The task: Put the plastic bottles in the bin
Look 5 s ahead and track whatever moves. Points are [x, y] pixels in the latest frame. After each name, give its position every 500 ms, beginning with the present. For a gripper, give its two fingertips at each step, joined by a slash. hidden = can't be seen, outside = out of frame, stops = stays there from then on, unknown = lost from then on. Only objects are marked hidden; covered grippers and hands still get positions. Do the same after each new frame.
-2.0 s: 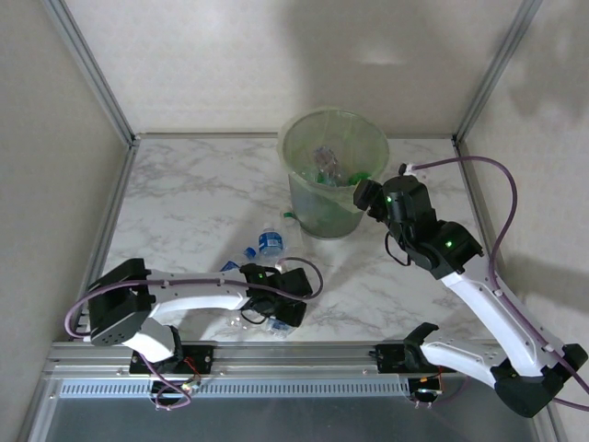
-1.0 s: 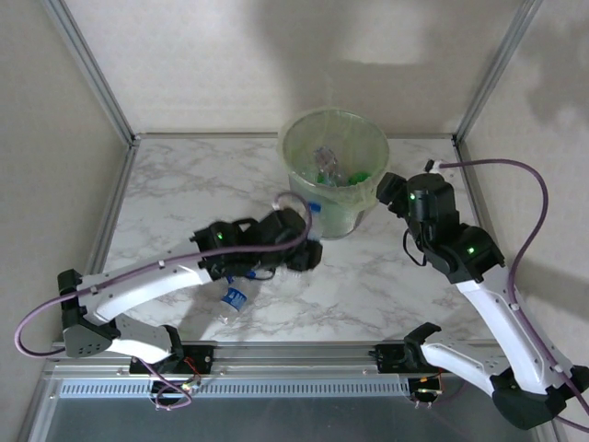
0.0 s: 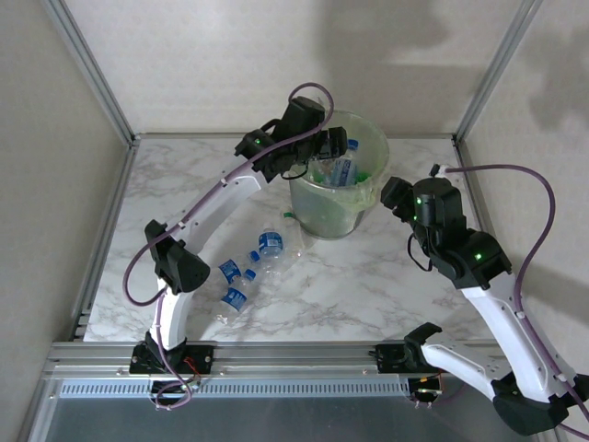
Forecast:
blue-capped water bottle: [235, 296] [235, 296] [235, 296] [235, 296] [236, 296] [240, 294] [245, 292] [247, 280] [285, 187] [313, 158] [314, 175]
robot's left gripper: [312, 143]/[341, 140] [230, 140]/[265, 128] [189, 201]/[215, 183] [188, 223]/[211, 203] [184, 222]/[206, 203] [188, 227]/[209, 207] [191, 229]/[211, 210] [190, 223]/[210, 203] [192, 216]/[212, 197] [193, 221]/[213, 203] [193, 226]/[213, 208]
robot's right gripper: [394, 184]/[422, 198] [366, 183]/[393, 191] [286, 229]/[314, 225] [250, 274]/[279, 266] [220, 290]/[253, 278] [235, 305]/[265, 293] [247, 308]/[266, 299] [232, 282]/[252, 274] [268, 167]/[291, 168] [308, 120]/[333, 130] [316, 128]/[343, 140]

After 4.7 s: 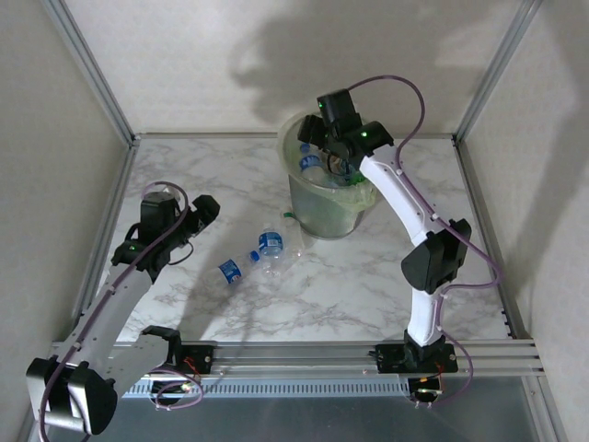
blue-capped water bottle: [314, 169] [314, 179] [314, 183] stops
blue-capped water bottle: [230, 271] [230, 271] [230, 271] [230, 271] [230, 271] [230, 271] [231, 271] [231, 271] [230, 271] [229, 267] [233, 246]
robot's left gripper: [192, 222]/[213, 204] [195, 227]/[215, 209] [200, 235]/[221, 219] [210, 237]/[235, 227] [214, 246]/[243, 242] [216, 255]/[248, 252] [217, 266]/[250, 262] [217, 278]/[247, 271] [221, 280]/[243, 274] [222, 275]/[239, 270] [226, 251]/[241, 247]
robot's right gripper: [308, 131]/[335, 142] [315, 136]/[343, 145] [287, 192]/[318, 190] [283, 219]/[314, 213] [292, 212]/[325, 208] [298, 214]/[331, 215] [289, 211]/[323, 210] [296, 209]/[330, 209] [300, 212]/[332, 213] [302, 212]/[333, 213] [295, 207]/[326, 209]

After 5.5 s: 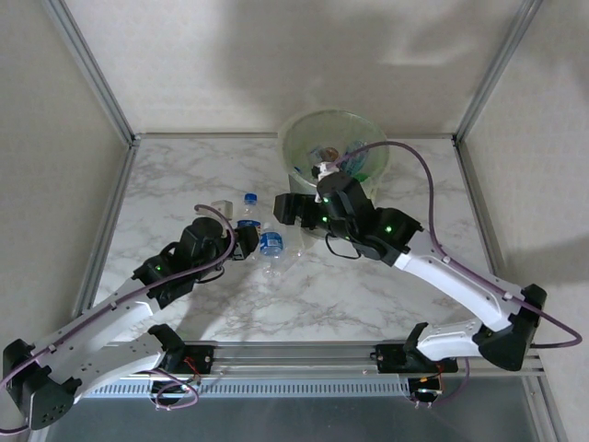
blue-capped water bottle: [248, 227] [263, 174] [300, 136] [323, 140] [338, 164] [342, 168] stops
robot's left gripper: [239, 230]/[254, 229] [249, 181]/[268, 181] [297, 140]/[316, 139] [309, 131]/[329, 134] [309, 126]/[339, 134] [250, 126]/[289, 126] [201, 190]/[229, 177] [197, 206]/[220, 191] [197, 211]/[220, 197] stops
robot's right gripper: [279, 203]/[309, 204] [316, 184]/[346, 189] [348, 210]/[378, 218] [359, 210]/[387, 219] [366, 211]/[394, 221] [328, 216]/[357, 220] [281, 246]/[310, 242] [265, 267]/[293, 262] [252, 265]/[278, 261] [254, 263]/[278, 259] [246, 250]/[271, 247]

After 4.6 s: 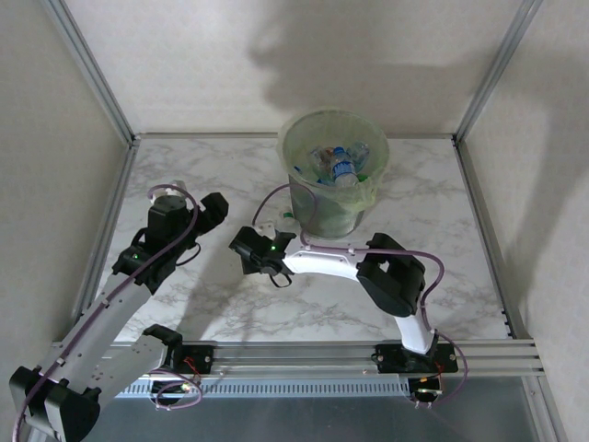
white-capped bottle with blue label: [265, 250] hidden hidden hidden hidden [247, 242] [263, 197] hidden hidden hidden [330, 146]
robot's left gripper: [197, 213]/[220, 198] [197, 213]/[219, 199] [196, 213]/[218, 198] [195, 214]/[217, 200] [191, 214]/[213, 199] [189, 210]/[211, 194] [193, 210]/[214, 195] [202, 217]/[221, 202] [211, 225]/[229, 210] [238, 235]/[257, 221] [265, 248]/[288, 234]
robot's right gripper: [252, 261]/[276, 257] [246, 250]/[271, 246] [245, 248]/[267, 244] [249, 249]/[267, 246] [237, 253]/[256, 248] [242, 257]/[262, 253] [253, 211]/[275, 210] [300, 128]/[320, 135] [313, 128]/[339, 142] [306, 144]/[334, 154] [331, 193]/[358, 199]

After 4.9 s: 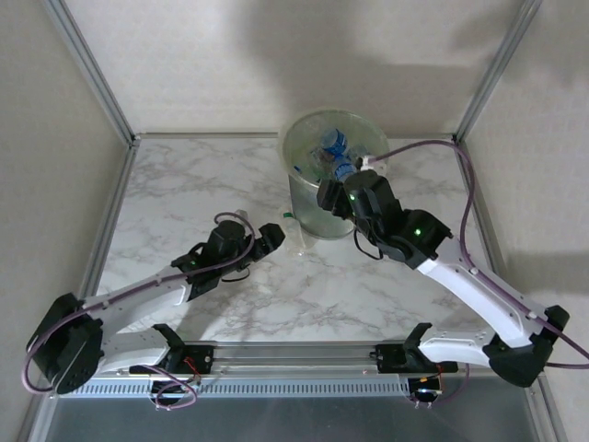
clear bottle with green neck band: [292, 233] [292, 233] [292, 233] [291, 233] [283, 234] [260, 227] [219, 183] [256, 149] [329, 139] [352, 144] [355, 166]
robot's left gripper: [259, 246]/[281, 232] [280, 242]/[310, 235] [276, 246]/[308, 245] [280, 244]/[304, 244] [269, 246]/[290, 246] [247, 239]/[267, 239] [211, 205]/[232, 201] [245, 170]/[267, 168] [321, 151]/[342, 153] [336, 154]/[356, 157] [330, 155]/[360, 158]
robot's right gripper: [326, 186]/[353, 192] [343, 200]/[369, 208] [348, 202]/[374, 210] [346, 204]/[372, 211] [346, 204]/[372, 211] [334, 200]/[359, 207] [334, 195]/[358, 202] [353, 201]/[377, 211] [372, 211]/[395, 224] [380, 216]/[404, 230] [382, 215]/[405, 230]

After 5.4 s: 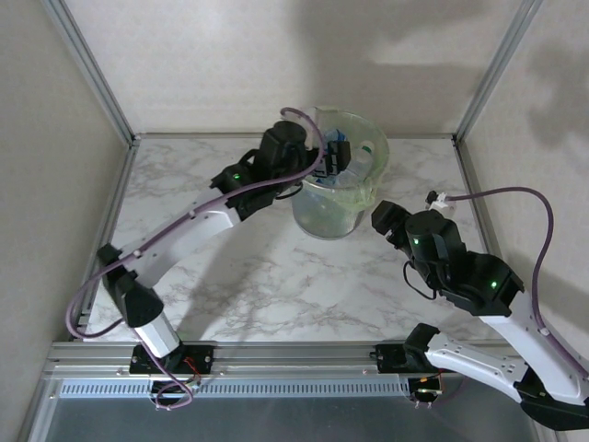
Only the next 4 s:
robot's left gripper: [314, 143]/[346, 145] [215, 157]/[246, 149] [203, 181]/[232, 171] [204, 181]/[234, 172] [168, 189]/[202, 174] [149, 220]/[180, 203] [160, 220]/[191, 209] stops
robot's right gripper: [381, 206]/[406, 221] [369, 186]/[402, 200] [360, 166]/[394, 178] [359, 167]/[393, 178] [393, 175]/[431, 189] [425, 220]/[457, 239] [419, 226]/[450, 241] [397, 210]/[428, 214] [396, 210]/[427, 214]

